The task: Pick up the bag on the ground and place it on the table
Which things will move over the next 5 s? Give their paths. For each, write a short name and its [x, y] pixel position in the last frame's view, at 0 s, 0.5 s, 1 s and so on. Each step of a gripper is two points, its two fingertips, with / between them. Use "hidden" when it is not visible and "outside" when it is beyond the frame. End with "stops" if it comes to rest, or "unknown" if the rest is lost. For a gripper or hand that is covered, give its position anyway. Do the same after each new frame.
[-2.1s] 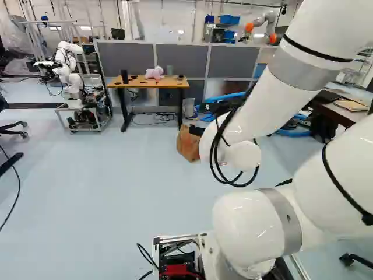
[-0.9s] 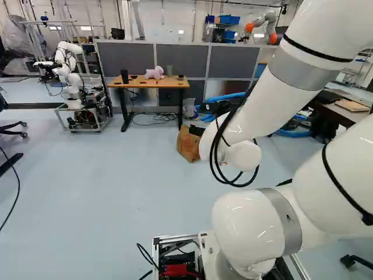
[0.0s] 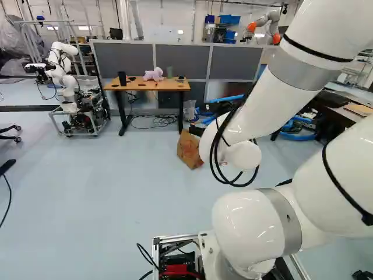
brown Trader Joe's paper bag: [191, 149] [189, 153] [188, 157] [184, 164] [180, 170] [177, 176] [177, 183] [177, 191] [177, 196] stops
robot's right gripper: [193, 126]/[218, 125] [193, 126]/[218, 125] [193, 126]/[218, 125] [193, 126]/[218, 125] [193, 126]/[218, 125] [193, 126]/[218, 125] [193, 126]/[218, 125] [193, 126]/[218, 125] [193, 125]/[218, 124] [191, 123]/[215, 122] [186, 122]/[210, 121]

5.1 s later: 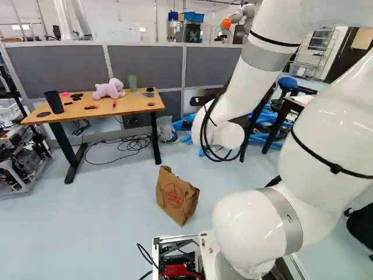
robot's right gripper: [185, 123]/[209, 121] [182, 127]/[204, 125] [178, 132]/[199, 130] [174, 139]/[194, 136] [170, 145]/[189, 141] [168, 150]/[186, 146] [166, 155]/[184, 151] [164, 160]/[182, 156] [165, 166]/[182, 161] [166, 173]/[183, 167] [168, 179]/[182, 170]

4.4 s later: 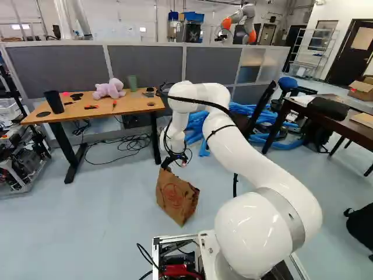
brown Trader Joe's paper bag: [177, 197] [177, 197] [177, 197] [177, 197] [177, 197] [177, 197] [178, 196] [179, 194] [179, 191] [180, 187] [180, 185]
robot's right gripper: [166, 171]/[182, 166] [167, 178]/[183, 170] [170, 183]/[181, 172] [171, 188]/[181, 175] [171, 191]/[181, 178] [172, 191]/[180, 181] [176, 187]/[177, 186] [176, 187]/[176, 186] [176, 184]/[176, 183] [176, 181]/[176, 181] [176, 179]/[177, 178]

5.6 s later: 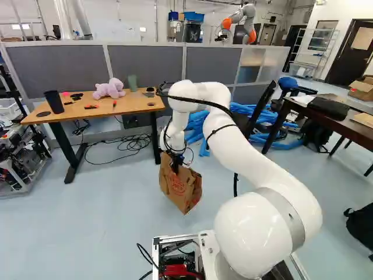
brown Trader Joe's paper bag: [180, 184] [180, 183] [181, 182] [181, 180] [182, 177] [183, 174] [183, 170] [184, 166] [185, 165] [187, 163] [189, 160]
robot's right gripper: [176, 176]/[177, 176] [177, 177]/[177, 177] [177, 174]/[178, 174] [178, 172]/[178, 171] [178, 169]/[178, 169] [178, 166]/[178, 166] [178, 162]/[178, 162] [178, 159]/[179, 158] [180, 156]/[180, 156] [181, 154]/[181, 153] [182, 151]/[183, 151]

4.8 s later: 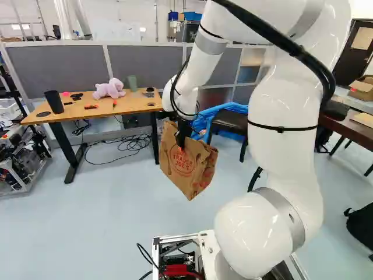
brown Trader Joe's paper bag: [188, 162] [190, 158] [192, 154] [194, 149] [196, 142] [198, 135] [197, 128] [197, 121] [197, 115] [198, 108] [198, 104]
robot's right gripper: [182, 152]/[182, 152] [183, 149]/[184, 149] [185, 145]/[186, 144] [187, 139]/[188, 139] [189, 132]/[190, 132] [190, 125]/[191, 125] [190, 118]/[190, 118] [189, 111]/[190, 111] [189, 105]/[190, 105] [189, 98]/[190, 98] [189, 91]/[190, 91]

